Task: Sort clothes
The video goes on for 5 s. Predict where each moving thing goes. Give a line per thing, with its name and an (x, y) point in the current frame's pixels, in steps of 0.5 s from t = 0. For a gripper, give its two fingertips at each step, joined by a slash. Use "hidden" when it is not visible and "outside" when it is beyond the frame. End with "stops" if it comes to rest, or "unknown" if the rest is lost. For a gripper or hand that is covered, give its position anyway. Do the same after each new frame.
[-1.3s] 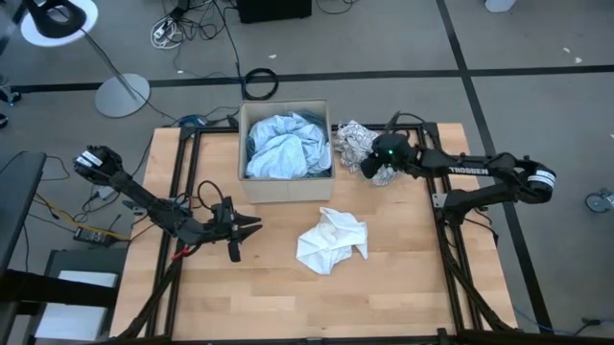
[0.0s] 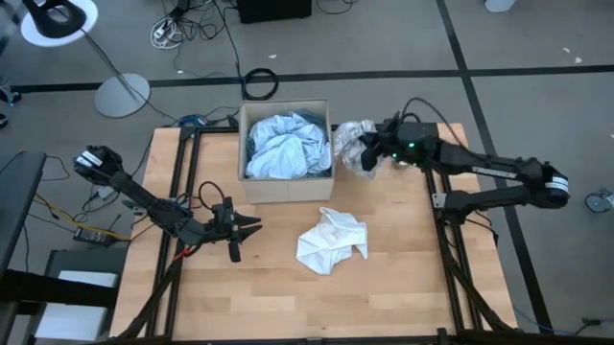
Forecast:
grey patterned garment: (357, 147) (326, 146) (296, 145) (273, 144) (281, 144) stops
large white cloth: (330, 240) (330, 240) (330, 240) (330, 240) (330, 240) (330, 240) (330, 240) (328, 232) (326, 222) (319, 203) (291, 154)
robot's right gripper: (358, 136)/(358, 135) (329, 110)/(330, 109) (284, 126)/(285, 124) (278, 155)/(281, 150) (282, 147)/(289, 133) (315, 157)/(320, 143) (343, 209)/(346, 196) (343, 237)/(345, 223) (337, 221)/(337, 221) (323, 178)/(323, 178) (290, 106)/(290, 106)

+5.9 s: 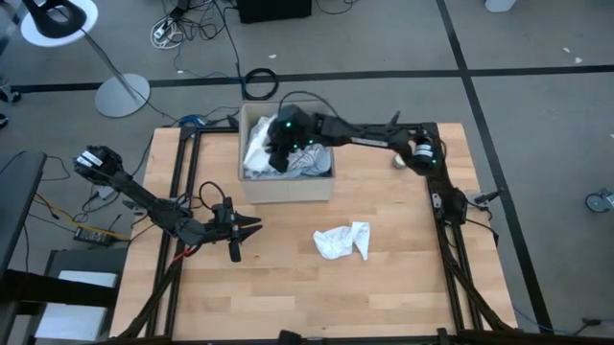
white sock: (357, 238) (357, 238) (357, 238) (357, 238) (356, 238) (355, 237) (354, 237) (353, 237) (352, 236) (347, 227) (333, 187)
robot's right gripper: (266, 152)/(268, 147) (264, 157)/(269, 145) (292, 131)/(297, 117) (341, 182)/(344, 169) (361, 223)/(364, 212) (364, 224)/(368, 213) (350, 222)/(350, 222) (360, 221)/(361, 219) (359, 239)/(361, 231) (355, 227)/(355, 227) (343, 181)/(343, 181)

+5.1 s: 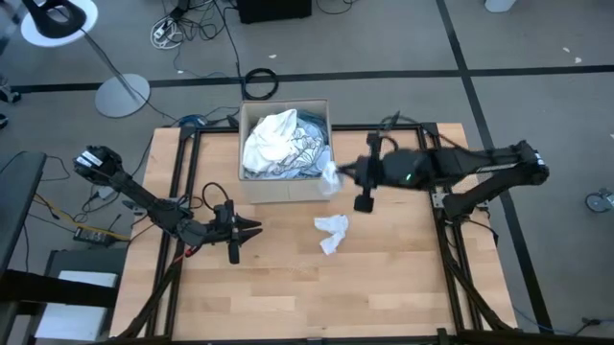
white sock: (330, 179) (307, 125) (296, 141) (292, 142) stops
white sock: (332, 232) (332, 233) (332, 233) (332, 233) (332, 233) (332, 233) (332, 233) (327, 233) (300, 225) (272, 183) (284, 134)
robot's right gripper: (337, 169)/(337, 169) (313, 107)/(313, 107) (287, 140)/(290, 135) (284, 159)/(292, 144) (305, 147)/(312, 130) (338, 206)/(338, 201) (352, 232)/(353, 223) (338, 238)/(338, 223) (308, 225)/(307, 224) (277, 168)/(277, 168) (296, 128)/(297, 127)

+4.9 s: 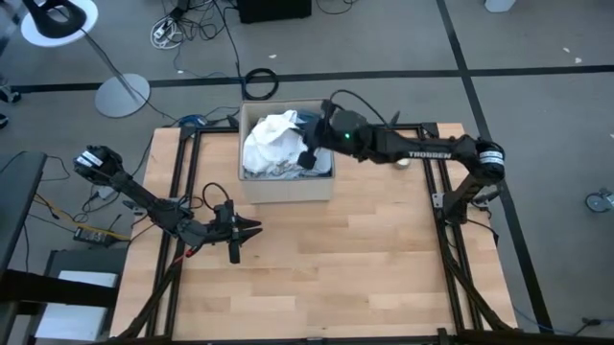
white sock: (282, 134) (290, 133) (294, 132) (305, 138) (315, 143) stops
robot's left gripper: (261, 224)/(262, 229) (261, 224)/(262, 229) (261, 224)/(262, 229) (261, 223)/(262, 229) (262, 212)/(262, 218) (254, 208)/(254, 214) (239, 209)/(239, 216) stops
robot's right gripper: (290, 127)/(290, 127) (294, 150)/(298, 143) (298, 139)/(306, 123) (342, 150)/(347, 133) (360, 182)/(364, 165) (368, 189)/(372, 174) (376, 196)/(376, 180) (379, 196)/(379, 180) (373, 208)/(372, 192) (372, 206)/(376, 192) (374, 218)/(375, 202)

